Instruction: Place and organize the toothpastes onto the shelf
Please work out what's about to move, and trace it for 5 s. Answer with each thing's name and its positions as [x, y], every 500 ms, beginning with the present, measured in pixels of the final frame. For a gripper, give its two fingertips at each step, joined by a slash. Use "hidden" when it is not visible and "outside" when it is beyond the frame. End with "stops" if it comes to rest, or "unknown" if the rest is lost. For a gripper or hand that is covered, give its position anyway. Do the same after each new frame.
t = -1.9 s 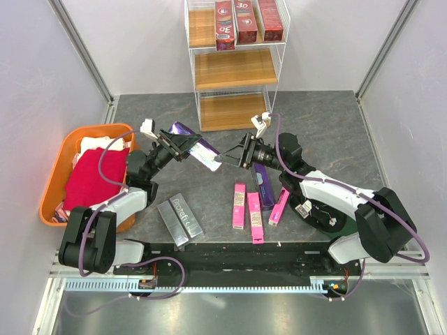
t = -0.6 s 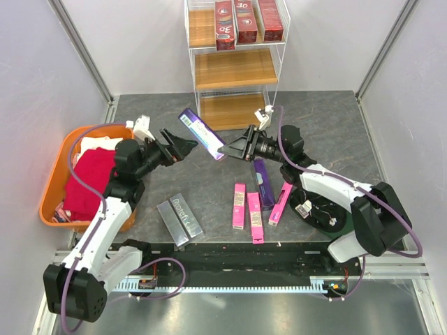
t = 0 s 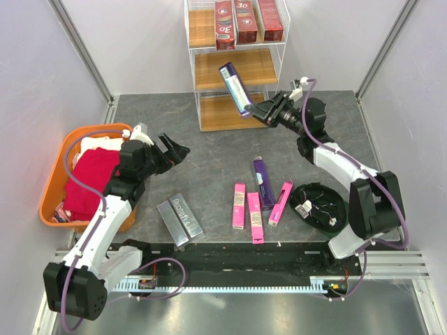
purple toothpaste box: [237, 90] [245, 77] [251, 68] [255, 66] [264, 65] [265, 66] stops
robot's left gripper: [172, 159]/[188, 149] [169, 160]/[186, 151] [170, 162]/[186, 153] [170, 163]/[187, 154] [171, 163]/[187, 154] [171, 163]/[187, 154] [171, 165]/[187, 155] [173, 166]/[189, 157] [176, 167]/[192, 158] stops
robot's right gripper: [246, 108]/[249, 111] [257, 86]/[259, 91] [256, 82]/[259, 87] [258, 80]/[261, 86] [268, 77]/[270, 83] [267, 74]/[272, 87] [269, 80]/[276, 95] [274, 112]/[287, 123] [279, 154]/[296, 164] [255, 167]/[276, 170] [259, 184]/[271, 183]

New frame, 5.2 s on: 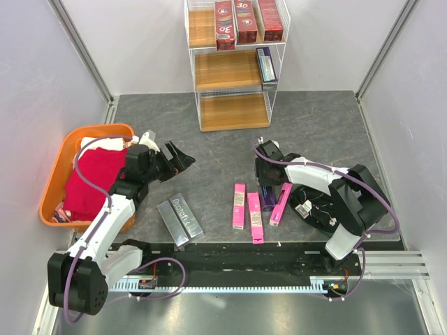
purple toothpaste box: [265, 184] [250, 168] [225, 167] [211, 166] [207, 174] [206, 172] [202, 165] [199, 164] [198, 163] [199, 156] [209, 129]
robot's left gripper: [178, 168]/[194, 159] [182, 165]/[197, 158] [197, 153]/[207, 151] [203, 152]/[208, 152] [206, 152]/[207, 152] [201, 150]/[202, 150] [191, 142]/[191, 141] [187, 142]/[187, 141] [186, 141]/[185, 140] [186, 148]/[189, 145] [168, 155]/[182, 148]
robot's right gripper: [259, 184]/[268, 183] [242, 169]/[251, 168] [217, 167]/[222, 167] [206, 167]/[208, 167] [201, 175]/[203, 175] [201, 168]/[208, 167] [208, 174]/[217, 172] [213, 178]/[218, 177] [215, 182]/[218, 181] [216, 178]/[219, 178] [224, 152]/[227, 153]

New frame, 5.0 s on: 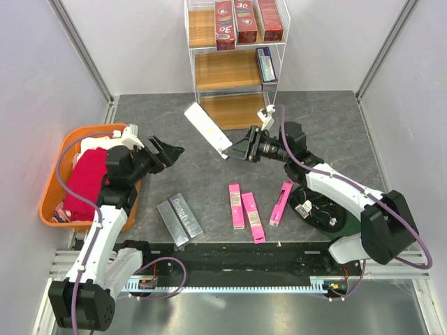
purple toothpaste box: [209, 130] [236, 77] [250, 69] [252, 67] [249, 68] [247, 72] stops
silver Protefix box: [186, 216] [186, 216] [186, 216] [186, 216] [186, 216] [186, 216] [186, 216] [186, 216] [186, 216] [190, 214] [193, 206]
robot's left gripper: [168, 155]/[182, 148] [167, 158]/[182, 151] [167, 158]/[182, 151] [167, 159]/[182, 152] [168, 159]/[182, 153] [170, 161]/[184, 154] [188, 172]/[203, 166] [171, 176]/[188, 166] [160, 171]/[173, 159] stops
robot's right gripper: [224, 152]/[228, 153] [240, 97]/[243, 102] [248, 82]/[252, 88] [251, 79]/[254, 87] [250, 82]/[256, 98] [256, 95]/[264, 108] [257, 120]/[269, 131] [205, 183]/[224, 177] [186, 221]/[204, 208] [188, 226]/[200, 216] [195, 216]/[202, 211]

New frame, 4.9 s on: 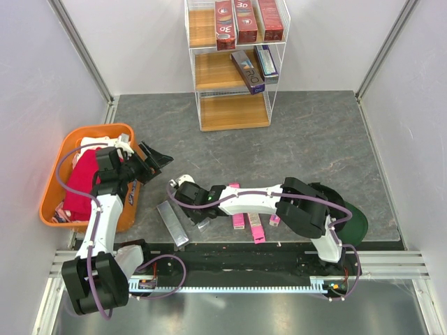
silver Protefix box: [193, 209] [195, 193] [195, 189] [194, 185] [196, 177] [196, 169] [194, 160] stops
robot's left gripper: [160, 170]/[171, 158] [165, 171]/[176, 160] [186, 178]/[197, 168] [192, 171]/[197, 165] [192, 170]/[196, 165] [189, 157]/[191, 153] [186, 149]/[187, 144] [186, 145]/[186, 141] [186, 144]/[185, 140] [186, 144]/[185, 140] [184, 149]/[186, 142]
robot's right gripper: [192, 218]/[199, 212] [195, 203]/[203, 197] [194, 197]/[202, 192] [194, 193]/[203, 188] [195, 181]/[215, 174] [211, 171]/[229, 169] [208, 176]/[220, 174] [208, 174]/[219, 175] [207, 164]/[212, 166] stops

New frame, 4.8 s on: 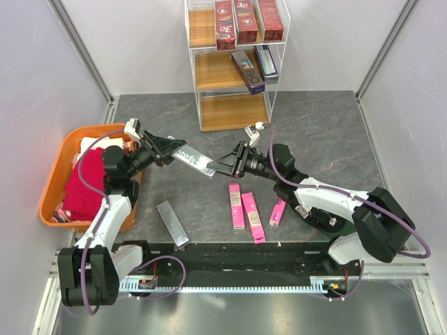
silver Protefix box: [191, 157] [195, 158] [206, 141] [221, 115] [229, 104] [227, 100] [225, 91] [225, 87] [228, 83] [235, 75] [236, 70]
robot's left gripper: [186, 146]/[185, 141] [181, 154]/[187, 144] [164, 153]/[177, 143] [160, 156]/[175, 147] [161, 161]/[176, 151] [160, 161]/[176, 152] [160, 161]/[176, 152] [161, 163]/[176, 154] [162, 165]/[177, 156] stops
robot's right gripper: [208, 165]/[211, 167] [213, 161]/[216, 163] [223, 150]/[227, 152] [243, 114]/[247, 117] [245, 103]/[248, 109] [243, 101]/[245, 107] [245, 88]/[247, 94] [234, 96]/[234, 103] [242, 88]/[242, 95] [247, 81]/[247, 89] [245, 75]/[245, 85]

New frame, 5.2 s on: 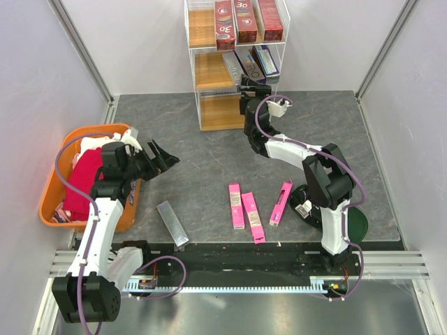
plain silver toothpaste box: [172, 224] [172, 224] [172, 224] [172, 224] [172, 224] [177, 216] [194, 177] [204, 155] [207, 148] [211, 146] [215, 133]
robot's left gripper: [163, 168]/[178, 159] [163, 170]/[178, 161] [157, 187]/[174, 175] [161, 208]/[183, 199] [157, 217]/[180, 207] [167, 217]/[178, 212] [187, 172]/[195, 166] [199, 148]/[205, 141] [201, 143]/[206, 136] [197, 147]/[206, 132] [177, 143]/[193, 130]
robot's right gripper: [244, 75]/[245, 92] [248, 76]/[250, 93] [244, 93]/[251, 108] [240, 116]/[252, 127] [235, 133]/[248, 142] [233, 137]/[247, 146] [233, 145]/[249, 150] [214, 166]/[233, 163] [213, 166]/[222, 165] [213, 164]/[221, 164] [225, 151]/[231, 153]

